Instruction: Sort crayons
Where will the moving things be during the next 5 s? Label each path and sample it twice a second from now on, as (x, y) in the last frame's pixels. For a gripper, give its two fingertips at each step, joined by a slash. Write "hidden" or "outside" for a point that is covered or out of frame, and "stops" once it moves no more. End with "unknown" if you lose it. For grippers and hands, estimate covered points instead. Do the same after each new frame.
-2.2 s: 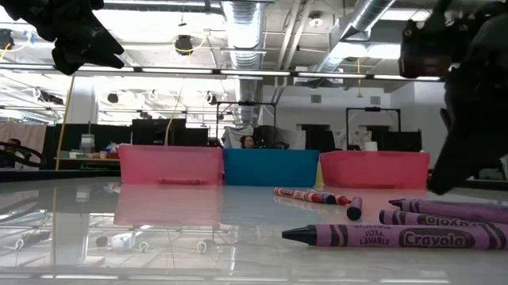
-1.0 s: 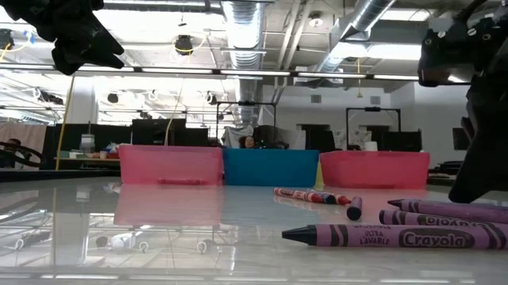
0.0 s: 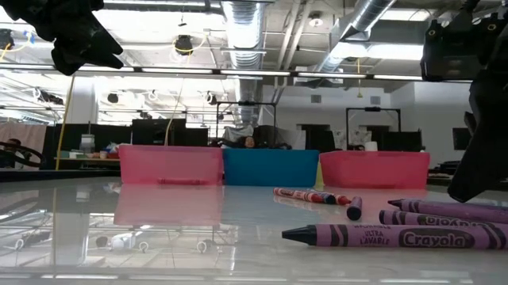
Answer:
blue crayon: (464, 208) (453, 209) (450, 209) (449, 209) (448, 209) (447, 209) (447, 209) (442, 208) (367, 157) (334, 100) (342, 93)
purple crayon: (460, 211) (445, 217) (440, 218) stops
robot's right gripper: (458, 193)/(457, 195) (467, 233)/(465, 229) (423, 158)/(423, 160) (429, 167)/(429, 169) (439, 223)/(438, 219) (443, 230)/(442, 225) (439, 226)/(439, 225) (417, 205)/(417, 204) (349, 160)/(349, 160) (325, 101)/(325, 100) (338, 86)/(338, 86)

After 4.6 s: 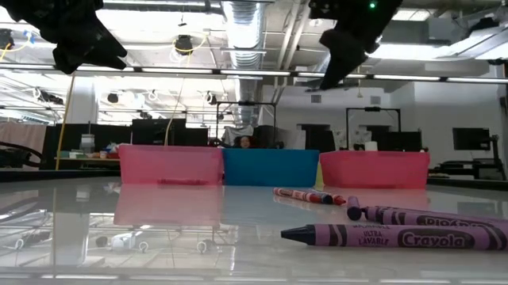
blue crayon: (330, 88) (344, 94) (345, 129) hidden hidden hidden hidden hidden hidden hidden hidden
robot's left gripper: (125, 63)/(126, 53) (124, 66)/(125, 57) (124, 66)/(125, 57) (124, 67)/(125, 58) (124, 66)/(126, 58) (124, 66)/(126, 58) (125, 66)/(126, 58) (125, 69)/(127, 60) (126, 79)/(128, 72) stops
robot's right gripper: (325, 90)/(325, 90) (339, 91)/(340, 91) (346, 125)/(346, 125) (342, 151)/(342, 151) (339, 148)/(343, 148) (312, 111)/(314, 114) (313, 37)/(309, 45) (315, 49)/(308, 55) (317, 145)/(307, 145) (331, 155)/(320, 154) (294, 135)/(286, 134)

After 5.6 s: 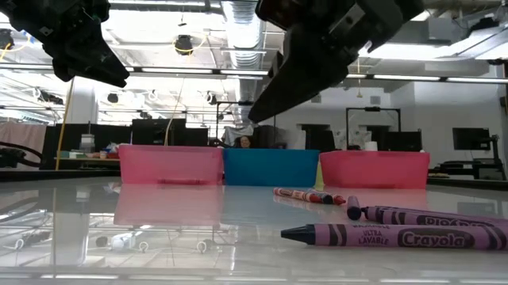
purple crayon: (353, 208) (353, 208) (353, 208) (353, 208) (353, 208) (352, 206) (308, 178) (263, 149) (244, 133) (261, 135) (273, 140)
red crayon: (297, 195) (297, 195) (297, 195) (297, 195) (299, 195) (302, 195) (287, 194) (272, 192) (264, 192) stops
blue crayon: (318, 196) (318, 196) (318, 196) (318, 196) (318, 196) (314, 195) (301, 194) (287, 193) (279, 192) stops
red crayon: (327, 197) (327, 197) (327, 197) (327, 197) (327, 197) (324, 196) (311, 195) (299, 194) (292, 193) stops
robot's right gripper: (252, 110)/(250, 114) (275, 125)/(269, 129) (318, 130)/(283, 135) (363, 158)/(318, 158) (380, 220)/(331, 208) (362, 219)/(346, 214) (336, 210)/(335, 209) (266, 149)/(266, 149) (252, 135)/(252, 135) (268, 138)/(268, 138) (276, 141)/(277, 141)

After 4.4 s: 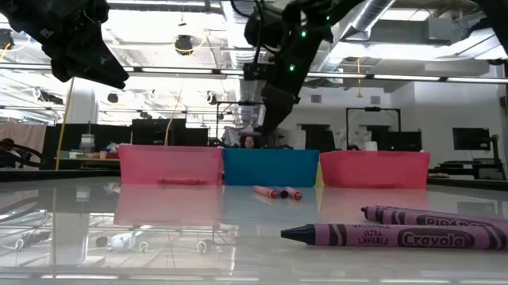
purple crayon: (258, 134) (273, 140) hidden hidden hidden hidden hidden hidden hidden hidden hidden
robot's left gripper: (126, 82)/(128, 76) (125, 83)/(128, 76) (125, 83)/(128, 76) (125, 83)/(128, 76) (125, 83)/(128, 76) (124, 85)/(127, 78) (123, 98)/(127, 92) (128, 90)/(131, 83) (126, 46)/(125, 36) stops
robot's right gripper: (265, 135)/(265, 135) (276, 141)/(277, 141) (274, 140)/(274, 140) (273, 141)/(278, 140) (280, 140)/(286, 146) (356, 121)/(356, 127) (407, 93)/(409, 103) (427, 180)/(431, 182) (425, 196)/(424, 199) (431, 214)/(433, 211) (415, 185)/(410, 187)

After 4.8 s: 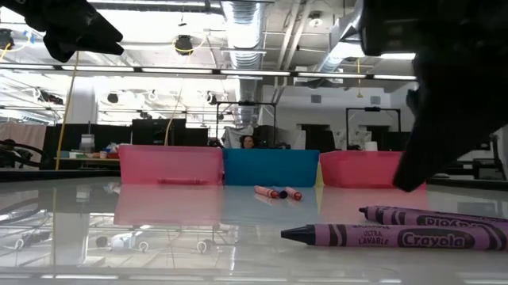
purple crayon: (451, 222) (451, 222) (451, 222) (451, 222) (449, 224) (446, 217) (409, 200) (387, 189) stops
purple crayon: (438, 218) (438, 218) (439, 218) (439, 218) (440, 209) (432, 210) (403, 197) (385, 189) hidden hidden hidden
robot's left gripper: (124, 44)/(123, 34) (124, 44)/(123, 34) (124, 44)/(123, 34) (122, 47)/(121, 36) (122, 47)/(120, 36) (122, 47)/(121, 36) (121, 48)/(120, 37) (120, 51)/(118, 41) stops
robot's right gripper: (404, 185)/(403, 187) (430, 205)/(425, 204) (412, 172)/(407, 176) (462, 157)/(438, 166) (485, 252)/(461, 241) (437, 246)/(425, 233) (353, 176)/(352, 169) (378, 155)/(376, 146) (443, 155)/(452, 150) (434, 178)/(445, 177) (405, 177)/(416, 177)

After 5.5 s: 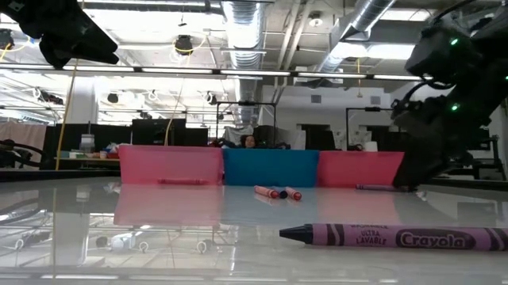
purple crayon: (383, 188) (348, 189) (318, 190) (292, 190) stops
purple crayon: (385, 187) (381, 188) (380, 188) (380, 188) (380, 188) (380, 188) (376, 189) (364, 189) (351, 189) (350, 189) (316, 192)
purple crayon: hidden (391, 187) (391, 187) (391, 187) (391, 187) (389, 187) (377, 187) (366, 188) (360, 188) (360, 188) (336, 169)
robot's right gripper: (397, 186)/(404, 188) (398, 178)/(405, 181) (407, 177)/(416, 177) (411, 175)/(421, 174) (416, 179)/(426, 177) (409, 191)/(419, 189) (395, 190)/(401, 189) (376, 172)/(385, 174) (371, 198)/(382, 198) (380, 201)/(381, 201) (354, 178)/(354, 178)

